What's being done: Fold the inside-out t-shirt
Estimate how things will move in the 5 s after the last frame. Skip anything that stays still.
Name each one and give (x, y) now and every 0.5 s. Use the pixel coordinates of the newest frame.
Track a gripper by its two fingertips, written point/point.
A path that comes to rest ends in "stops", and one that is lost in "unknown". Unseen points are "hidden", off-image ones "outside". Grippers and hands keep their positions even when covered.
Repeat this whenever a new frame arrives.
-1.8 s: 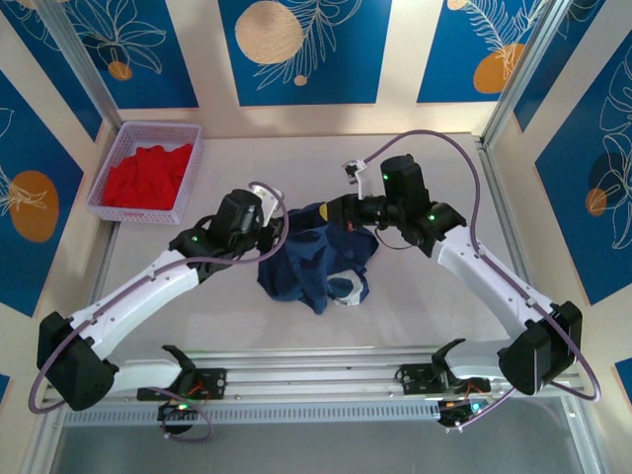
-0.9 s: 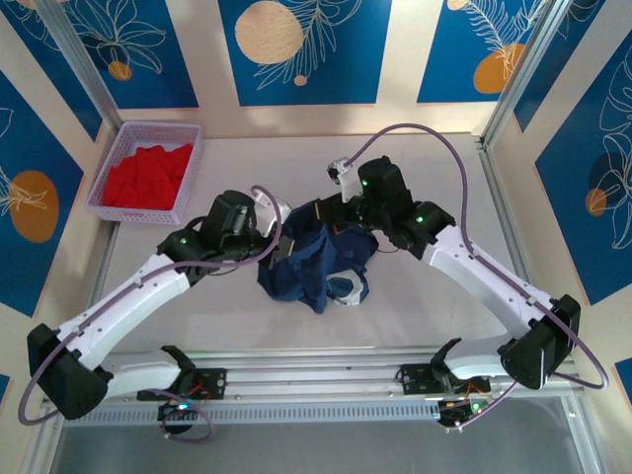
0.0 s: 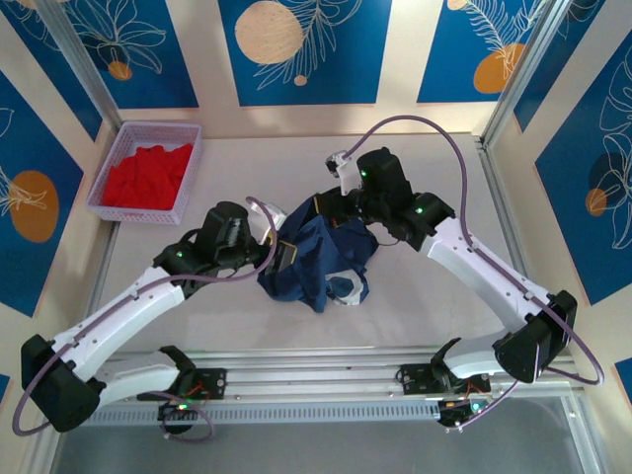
navy blue t-shirt: (316, 254) (316, 254) (316, 254) (315, 254) (314, 254) (311, 253) (305, 254) (296, 246) (292, 235) (291, 235) (292, 243)
robot's left gripper: (279, 238)/(294, 249) (277, 236)/(293, 246) (281, 234)/(286, 237) (279, 231)/(286, 235) (284, 233)/(284, 233) (247, 224)/(247, 224) (229, 224)/(229, 224) (223, 208)/(223, 208) (219, 145)/(219, 145) (196, 189)/(196, 189) (203, 200)/(203, 200)
robot's right gripper: (317, 200)/(317, 200) (316, 201)/(316, 201) (316, 200)/(317, 200) (315, 201)/(316, 201) (317, 200)/(317, 200) (295, 212)/(308, 207) (334, 255)/(353, 252) (350, 268)/(351, 268) (372, 191)/(373, 191) (316, 263)/(330, 256) (341, 217)/(358, 216)

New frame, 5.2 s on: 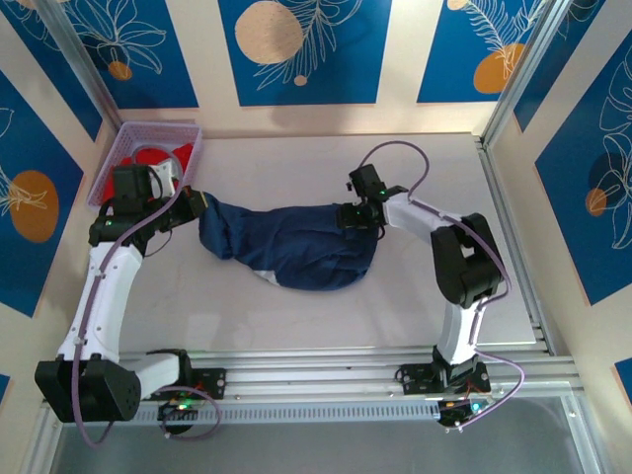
robot's right gripper: (342, 221)/(360, 220) (348, 230)/(363, 227) (357, 226)/(362, 225) (355, 232)/(362, 230) (362, 223)/(364, 222) (374, 211)/(376, 211) (357, 205)/(359, 205) (362, 215)/(368, 217) (362, 224)/(374, 230) (356, 230)/(367, 234) (356, 221)/(366, 225)

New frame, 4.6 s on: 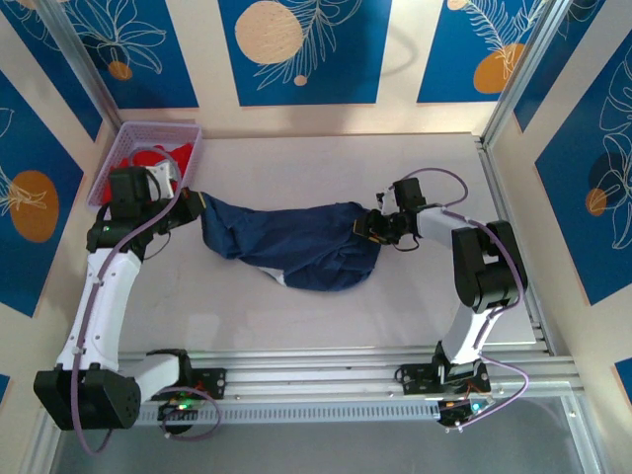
navy blue t-shirt: (297, 243) (297, 243) (297, 243) (299, 212) (285, 186) (273, 168) (269, 144) (267, 133) (270, 168) (273, 204) (291, 219)
robot's left gripper: (201, 201)/(201, 201) (201, 201)/(201, 201) (201, 201)/(201, 201) (178, 176)/(178, 176) (76, 89)/(76, 89) (140, 149)/(140, 149) (117, 44)/(117, 44) (113, 95)/(113, 95) (159, 128)/(159, 128) (42, 124)/(42, 124) (145, 71)/(145, 71)
robot's right gripper: (356, 229)/(366, 234) (356, 221)/(366, 225) (364, 221)/(365, 221) (399, 165)/(400, 165) (469, 121)/(470, 121) (440, 160)/(440, 160) (459, 57)/(460, 57) (456, 106)/(457, 106) (432, 148)/(433, 149) (496, 151)/(497, 151) (457, 102)/(458, 102)

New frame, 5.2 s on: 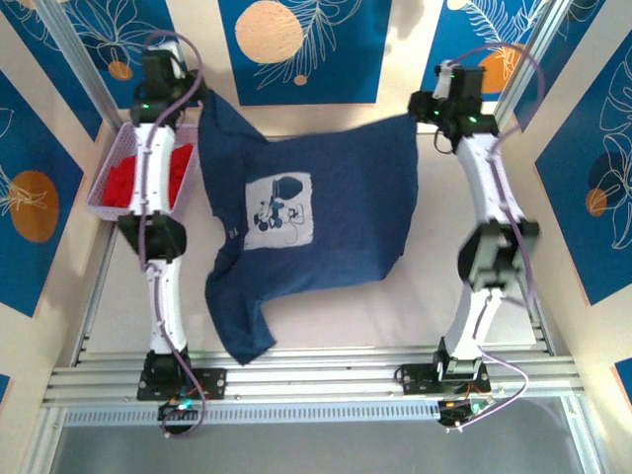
navy blue t-shirt: (301, 219) (280, 242) (280, 242) (280, 242) (284, 243) (288, 243) stops
robot's left gripper: (188, 81)/(199, 78) (225, 147)/(247, 141) (345, 252)/(361, 267) (354, 268)/(365, 280) stops
robot's right gripper: (415, 100)/(425, 101) (389, 186)/(402, 191) (401, 248)/(413, 255) (395, 255)/(404, 262) (388, 254)/(395, 259) (409, 243)/(409, 243) (417, 249)/(424, 253) (389, 261)/(395, 264) (369, 237)/(371, 239) (386, 235)/(395, 241) (389, 242)/(409, 243)

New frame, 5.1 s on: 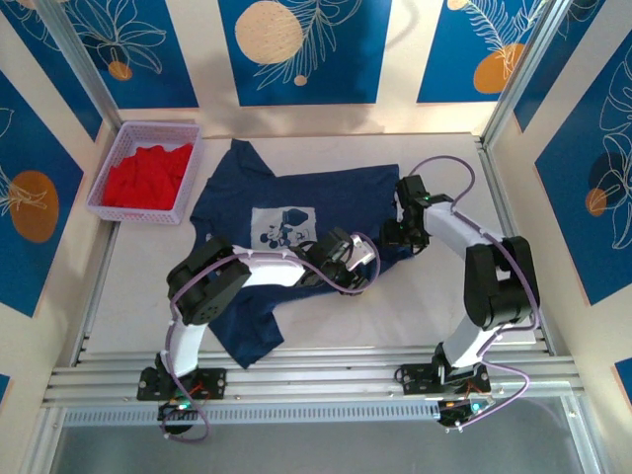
navy blue t-shirt: (290, 243) (290, 243) (292, 243) (297, 245) (297, 245) (297, 245) (298, 246) (299, 247) (301, 247) stops
robot's right gripper: (388, 242)/(409, 242) (387, 246)/(404, 244) (411, 250)/(411, 250) (418, 260)/(429, 265) (390, 254)/(404, 257) (406, 252)/(407, 252) (411, 284)/(416, 287) (405, 264)/(416, 270) (393, 236)/(401, 240) (417, 228)/(418, 228) (412, 224)/(425, 227)

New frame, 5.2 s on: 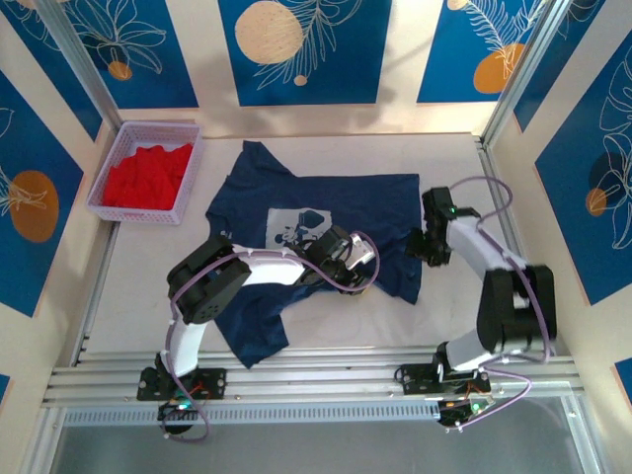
navy blue t-shirt: (305, 246) (305, 246) (305, 246) (305, 246) (305, 246) (304, 245) (301, 244) (300, 244) (309, 231) (312, 226) (313, 224)
robot's left gripper: (355, 271)/(365, 283) (355, 272)/(365, 283) (356, 272)/(366, 284) (356, 272)/(366, 284) (356, 272)/(366, 284) (354, 273)/(366, 287) (321, 260)/(339, 272) (262, 283)/(284, 286) (304, 242)/(324, 243) (304, 238)/(324, 242) (288, 302)/(307, 313)
robot's right gripper: (412, 254)/(425, 258) (409, 290)/(420, 296) (411, 287)/(416, 289) (406, 285)/(418, 292) (407, 296)/(409, 297) (418, 280)/(418, 280) (416, 256)/(417, 256) (410, 247)/(411, 247) (414, 242)/(415, 242) (420, 229)/(420, 229) (420, 232)/(420, 232)

